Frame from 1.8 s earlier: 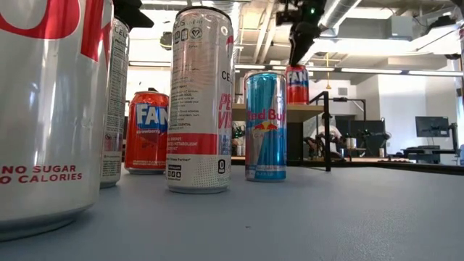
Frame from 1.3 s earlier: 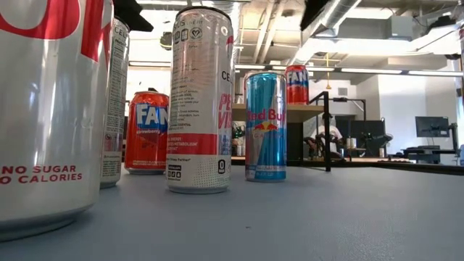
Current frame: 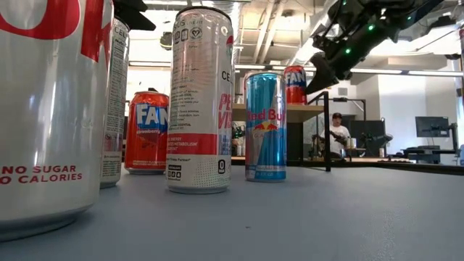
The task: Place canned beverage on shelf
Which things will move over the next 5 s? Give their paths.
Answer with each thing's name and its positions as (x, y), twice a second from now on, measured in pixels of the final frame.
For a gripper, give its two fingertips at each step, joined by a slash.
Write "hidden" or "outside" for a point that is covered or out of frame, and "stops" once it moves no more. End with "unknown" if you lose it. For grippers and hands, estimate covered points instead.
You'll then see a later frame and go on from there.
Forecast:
robot's left gripper: (156, 26)/(148, 9) (156, 26)/(148, 10) (154, 29)/(147, 12) (154, 29)/(147, 12) (155, 29)/(148, 13) (156, 28)/(149, 12) outside (153, 32)/(137, 15) outside outside outside
robot's right gripper: (306, 93)/(306, 93) (299, 89)/(299, 89) (286, 90)/(286, 90) (282, 97)/(282, 97) (283, 95)/(283, 95) (275, 78)/(275, 78) outside outside (300, 23)/(292, 31) (274, 41)/(261, 52) (271, 78)/(256, 85)

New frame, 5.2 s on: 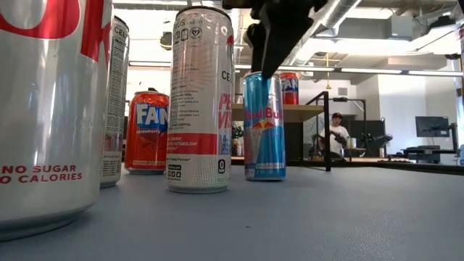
blue Red Bull can: (264, 126) (266, 126) (265, 126) (265, 126) (266, 126) (264, 98) (262, 51) (251, 53) (252, 63) (256, 71) (259, 74)
robot's right gripper: (264, 78)/(253, 85) (259, 79)/(256, 88) (252, 80)/(256, 90) (253, 90)/(259, 98) (260, 104)/(262, 109) (280, 101)/(277, 104) (266, 42)/(261, 46) (250, 42)/(249, 43) (250, 51)/(249, 52) (257, 60)/(255, 62) (260, 62)/(257, 65)

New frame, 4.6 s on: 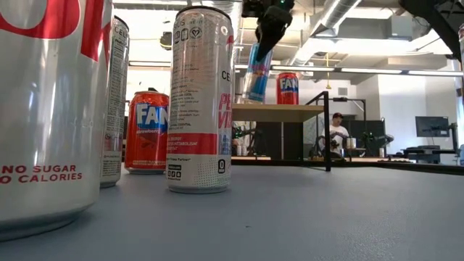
robot's right gripper: (257, 60)/(255, 62) (261, 63)/(258, 66) (261, 64)/(259, 67) (261, 65)/(258, 67) (260, 64)/(258, 67) (259, 64)/(256, 66) (258, 64)/(256, 66) (256, 63)/(255, 66) (254, 62)/(252, 62) (271, 9)/(267, 10) outside

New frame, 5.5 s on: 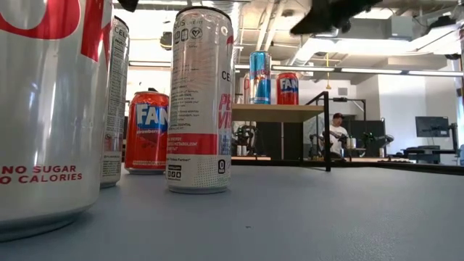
robot's left gripper: outside outside (230, 40)/(232, 34) (243, 70)/(250, 64) (250, 65)/(254, 58) (251, 61)/(255, 54) (255, 73)/(259, 64) (259, 70)/(262, 61) (260, 68)/(263, 59) (265, 67)/(268, 61) (259, 66)/(260, 58)
robot's right gripper: (292, 33)/(293, 33) (285, 29)/(285, 29) outside outside outside outside stops

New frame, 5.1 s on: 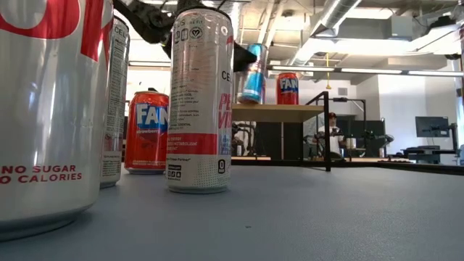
robot's left gripper: (255, 62)/(255, 54) (231, 71)/(233, 64) (206, 73)/(209, 69) (195, 73)/(198, 68) (194, 74)/(197, 70) (191, 78)/(195, 73) (188, 83)/(193, 77) (175, 72)/(181, 66) (147, 28)/(148, 12) outside outside
robot's right gripper: outside outside outside outside outside outside outside outside outside (170, 27)/(170, 27) (181, 62)/(181, 62)

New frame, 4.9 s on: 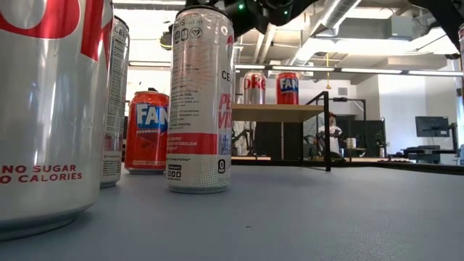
robot's right gripper: (177, 58)/(177, 58) (188, 67)/(188, 67) (193, 70)/(193, 70) (187, 66)/(187, 66) (189, 74)/(189, 74) (190, 74)/(190, 74) (197, 66)/(197, 66) (202, 81)/(202, 81) (202, 81)/(202, 81) (213, 24)/(213, 24) outside

